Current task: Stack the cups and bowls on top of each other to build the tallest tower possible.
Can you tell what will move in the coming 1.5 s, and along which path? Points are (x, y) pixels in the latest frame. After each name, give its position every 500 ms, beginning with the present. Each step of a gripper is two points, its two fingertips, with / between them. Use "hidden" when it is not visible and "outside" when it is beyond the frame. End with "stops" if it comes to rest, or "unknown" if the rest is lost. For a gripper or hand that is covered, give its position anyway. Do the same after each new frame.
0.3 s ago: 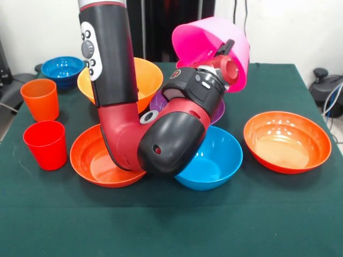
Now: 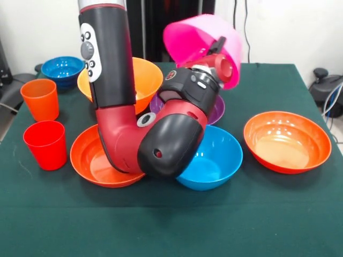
large pink bowl: (203, 51) (172, 26) (159, 20) (153, 22)
gripper: (221, 41)/(221, 41) (185, 14)/(185, 14) (167, 6)/(167, 6) (167, 8)/(167, 8)

